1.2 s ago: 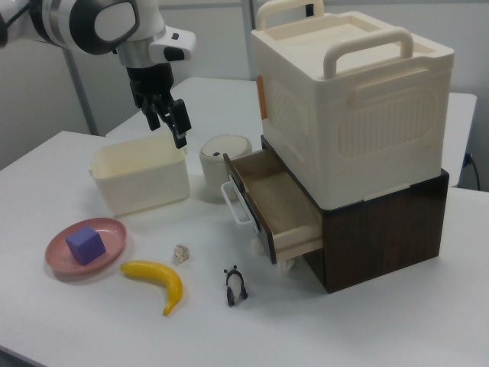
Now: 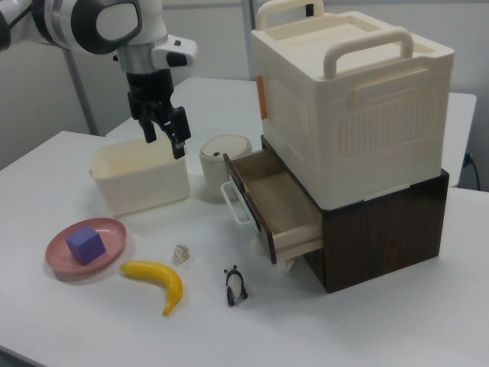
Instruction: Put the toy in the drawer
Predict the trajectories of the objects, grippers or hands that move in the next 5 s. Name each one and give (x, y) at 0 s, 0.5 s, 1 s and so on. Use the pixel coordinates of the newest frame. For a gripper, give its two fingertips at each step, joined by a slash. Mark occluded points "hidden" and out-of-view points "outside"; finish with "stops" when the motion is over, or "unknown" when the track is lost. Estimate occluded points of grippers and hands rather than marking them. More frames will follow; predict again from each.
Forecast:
black and white toy panda: (235, 286) (235, 286) (235, 286) (235, 286) (235, 286) (235, 286) (228, 277) (218, 265) (208, 252) (210, 228) (219, 198)
gripper: (180, 156)/(154, 142) (183, 178)/(157, 167) (201, 231)/(173, 224) (228, 247)/(198, 248) (246, 264)/(215, 272) (249, 275)/(218, 285) (242, 283)/(219, 290) (240, 283)/(228, 287) (230, 263)/(219, 268) (187, 229)/(176, 232) (189, 185)/(178, 183)

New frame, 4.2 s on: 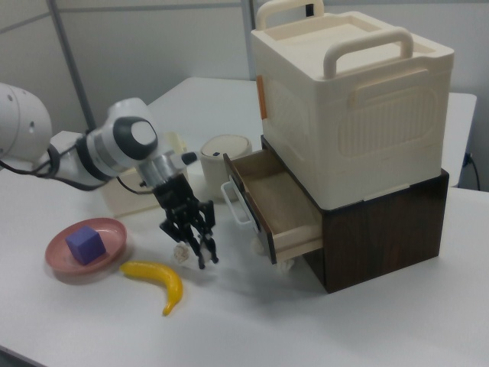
black and white toy panda: (205, 248) (214, 217) (222, 187) (231, 156) (247, 157) (264, 168) (278, 193) (286, 206) stops
gripper: (213, 250)/(202, 254) (178, 211)/(167, 211) (201, 178)/(190, 176) (232, 162)/(225, 157) (253, 168)/(248, 161) (262, 171)/(253, 161) (265, 171)/(251, 154) (242, 166)/(230, 149) (188, 148)/(172, 133) (179, 143)/(155, 132) (178, 142)/(149, 132)

